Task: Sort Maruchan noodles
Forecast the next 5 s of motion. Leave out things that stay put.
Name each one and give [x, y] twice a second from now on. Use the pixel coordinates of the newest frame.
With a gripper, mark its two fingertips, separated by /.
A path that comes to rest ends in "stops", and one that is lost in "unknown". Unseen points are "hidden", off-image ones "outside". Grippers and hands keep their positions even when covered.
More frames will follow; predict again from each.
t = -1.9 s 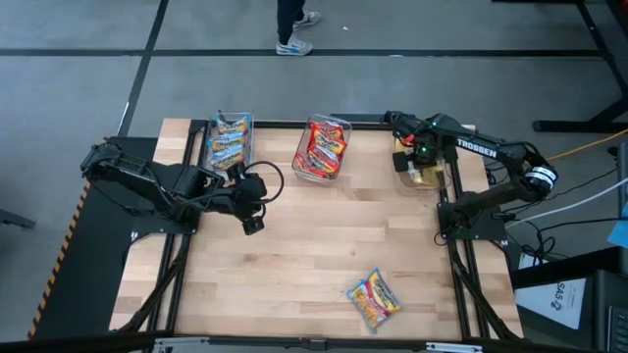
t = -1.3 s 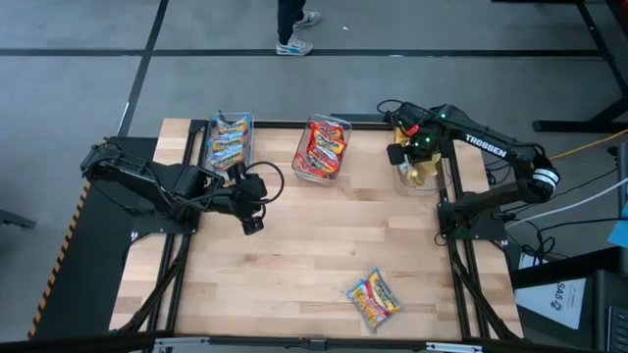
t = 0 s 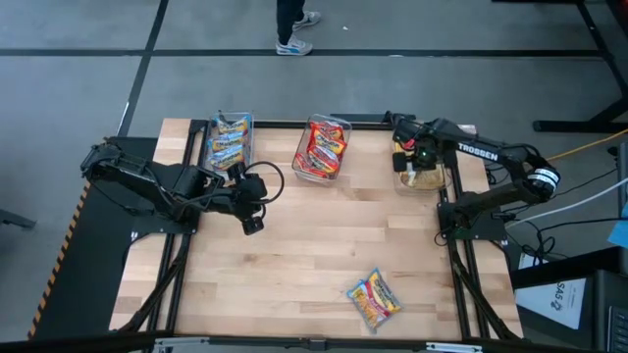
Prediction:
yellow Maruchan noodle packet: [422, 174] [420, 174] [419, 173] [420, 172] [420, 175] [421, 177] [423, 180] [423, 178] [424, 180] [426, 184] [427, 187]
robot's right gripper: [420, 169]/[420, 169] [413, 178]/[421, 177] [403, 162]/[414, 162] [405, 149]/[416, 149] [405, 160]/[416, 160] [405, 166]/[412, 165] [410, 169]/[410, 169] [419, 160]/[419, 160] [418, 164]/[418, 164] [420, 176]/[423, 176] [412, 169]/[419, 168]

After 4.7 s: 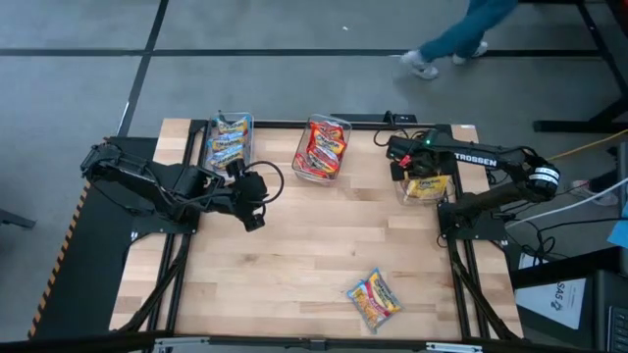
blue Maruchan noodle packet: [374, 299] [374, 299] [374, 299] [374, 299] [373, 301] [368, 306] [354, 279] [321, 224] [305, 213] [294, 205] [300, 202]
robot's left gripper: [267, 189]/[269, 195] [267, 189]/[269, 195] [267, 189]/[269, 195] [268, 192]/[270, 197] [269, 195]/[271, 200] [268, 196]/[270, 201] [268, 196]/[270, 201] [270, 193]/[272, 198] [282, 194]/[283, 199] stops
robot's right gripper: [417, 175]/[423, 174] [396, 171]/[403, 171] [376, 206]/[382, 204] [385, 246]/[390, 242] [376, 275]/[383, 268] [365, 290]/[371, 284] [342, 269]/[342, 269] [321, 226]/[321, 226] [300, 198]/[300, 198] [295, 197]/[295, 197] [286, 196]/[286, 196]

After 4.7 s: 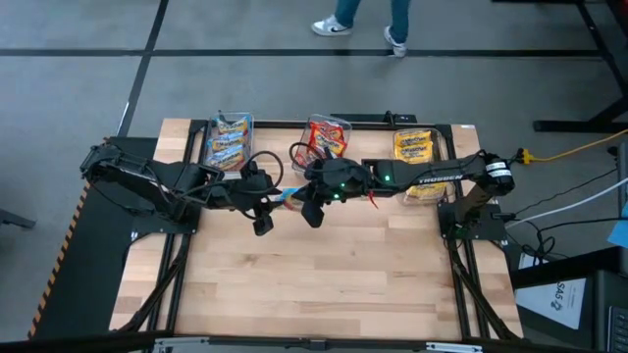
blue Maruchan noodle packet: [297, 200] [302, 203] [298, 199] [273, 170] [252, 165] [234, 165] [237, 161] [238, 163] [236, 170] stops
robot's left gripper: [282, 194]/[285, 203] [283, 193]/[286, 201] [283, 194]/[283, 194] [258, 165]/[258, 165] [233, 150]/[233, 150] [221, 156]/[221, 156] [219, 142]/[219, 142] [230, 156]/[230, 156] [225, 178]/[225, 178] [233, 167]/[234, 168] [232, 174]/[234, 176]
robot's right gripper: [292, 196]/[292, 196] [286, 196]/[286, 196] [286, 194]/[287, 191] [287, 203]/[293, 194] [307, 227]/[314, 216] [385, 227]/[397, 218] [380, 240]/[392, 232] stops

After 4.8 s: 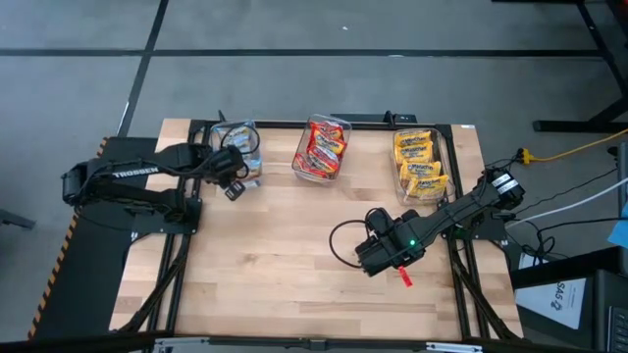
yellow Maruchan noodle packet: [427, 187] [427, 187] [427, 187] [420, 189] [413, 191] [406, 193] [405, 197] [403, 200] stops
clear container of yellow packets: [420, 166] [420, 166] [420, 166] [415, 168] [410, 170] [405, 173] [403, 176] [401, 179] stops
robot's left gripper: [230, 173]/[233, 176] [250, 165]/[252, 168] [259, 202]/[260, 206] [267, 205]/[269, 209] [269, 204]/[271, 207] [269, 204]/[271, 207] [269, 204]/[270, 207] [268, 203]/[270, 207] [269, 200]/[271, 204] stops
robot's right gripper: [376, 240]/[389, 231] [366, 234]/[378, 226] [370, 203]/[383, 194] [394, 178]/[399, 175] [399, 172]/[400, 172] [386, 177]/[386, 177] [379, 192]/[379, 192] [381, 178]/[381, 178] [335, 166]/[335, 166] [324, 179]/[324, 179] [330, 190]/[330, 190]

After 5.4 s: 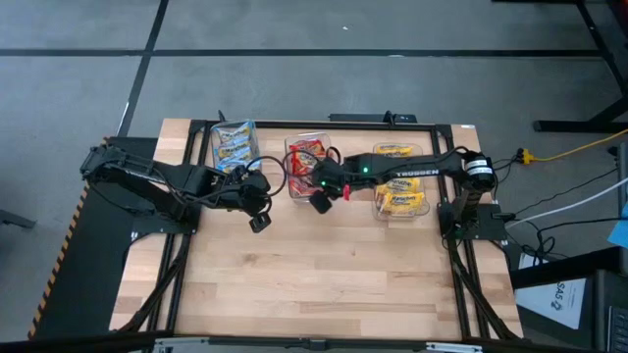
robot's left gripper: [269, 197]/[271, 201] [269, 197]/[271, 201] [269, 197]/[271, 201] [269, 197]/[271, 201] [269, 197]/[270, 201] [238, 173]/[241, 176] [238, 174]/[241, 176] [238, 180]/[240, 182] [243, 174]/[246, 176] [246, 168]/[248, 169] [243, 166]/[244, 167]
robot's right gripper: [327, 190]/[327, 190] [327, 182]/[327, 182] [327, 190]/[327, 190] [327, 202]/[327, 202] [323, 193]/[323, 193] [319, 165]/[319, 165] [358, 175]/[358, 175] [361, 195]/[361, 195] [363, 202]/[363, 202] stops

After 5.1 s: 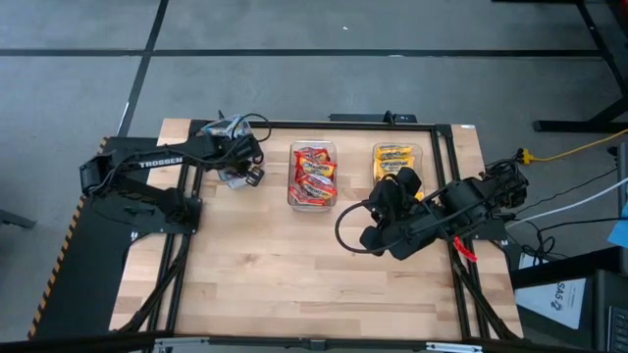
blue Maruchan noodle packet: [237, 170] [241, 181] [245, 200] stops
clear container of blue packets: [232, 151] [237, 161] [244, 180] stops
robot's left gripper: [244, 166]/[245, 167] [252, 181]/[253, 181] [252, 205]/[253, 206] [251, 206]/[252, 207] [241, 202]/[242, 204] [213, 201]/[213, 202] [201, 196]/[201, 198] stops
robot's right gripper: [363, 205]/[363, 205] [363, 205]/[363, 205] [363, 204]/[363, 204] [363, 204]/[363, 204] [363, 204]/[363, 203] [370, 209]/[370, 208] [359, 208]/[359, 207] [356, 214]/[356, 213] [385, 214]/[385, 213] [392, 212]/[391, 210] [391, 210]/[391, 209]

